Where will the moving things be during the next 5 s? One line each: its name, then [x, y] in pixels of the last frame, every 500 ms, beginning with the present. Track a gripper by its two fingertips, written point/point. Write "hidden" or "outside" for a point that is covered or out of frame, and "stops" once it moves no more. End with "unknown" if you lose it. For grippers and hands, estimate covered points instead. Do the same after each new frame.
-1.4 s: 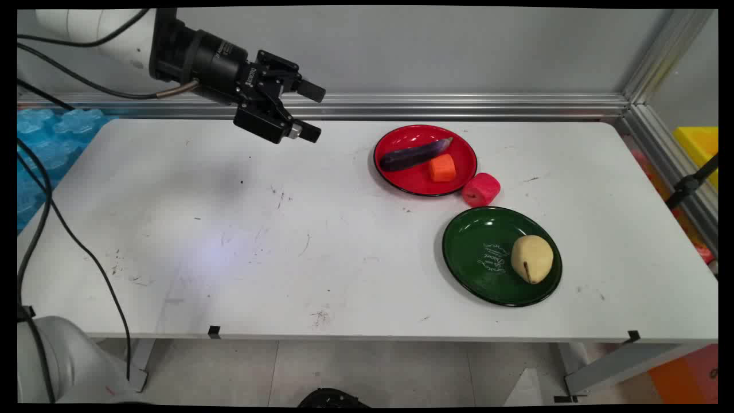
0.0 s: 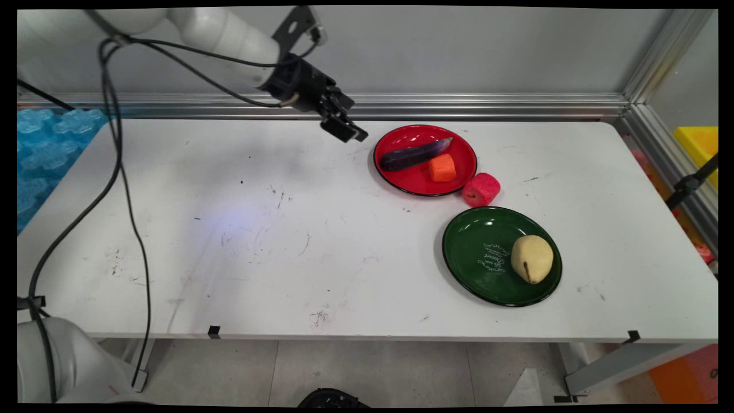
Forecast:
purple eggplant: [414, 155] [414, 155] [414, 155] [414, 155] [415, 153] [414, 145] [412, 131] [406, 136] [393, 161] [383, 187] [383, 210]
robot gripper: [365, 138]/[353, 104] [389, 144]/[375, 113] [407, 155]/[395, 127] [411, 163]/[401, 138] [411, 162]/[404, 144] [408, 152]/[405, 139] [403, 138]/[399, 126] [395, 144]/[393, 129] [379, 169]/[380, 154] [368, 194]/[370, 179] [366, 217]/[369, 202]

